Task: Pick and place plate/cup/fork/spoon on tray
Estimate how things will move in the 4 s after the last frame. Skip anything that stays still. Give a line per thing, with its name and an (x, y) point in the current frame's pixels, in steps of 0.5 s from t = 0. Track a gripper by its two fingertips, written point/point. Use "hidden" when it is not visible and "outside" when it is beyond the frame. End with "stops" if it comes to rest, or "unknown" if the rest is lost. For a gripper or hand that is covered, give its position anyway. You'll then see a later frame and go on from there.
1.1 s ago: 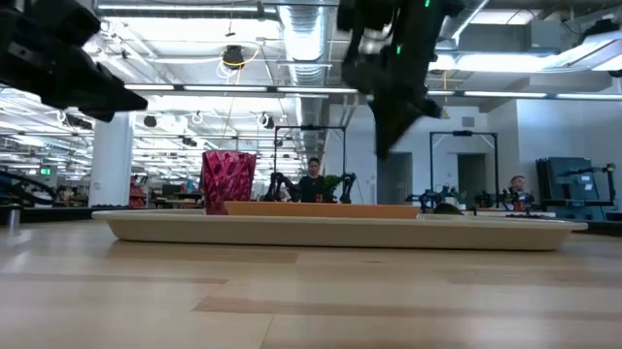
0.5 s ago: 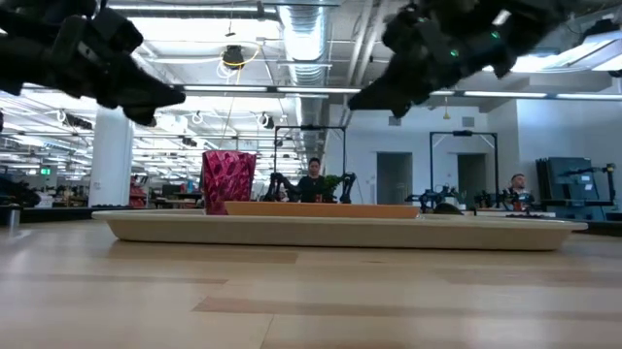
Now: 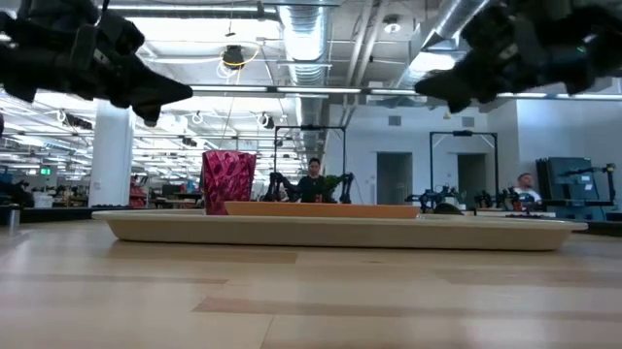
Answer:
robot's left gripper: (192, 93)/(192, 93) (187, 94)/(187, 94) (170, 87)/(170, 87) (172, 89)/(172, 89) (173, 93)/(173, 93) stops
robot's right gripper: (412, 85)/(412, 86) (454, 101)/(454, 102) (479, 95)/(479, 95) (476, 102)/(476, 102) (474, 109)/(473, 111) stops

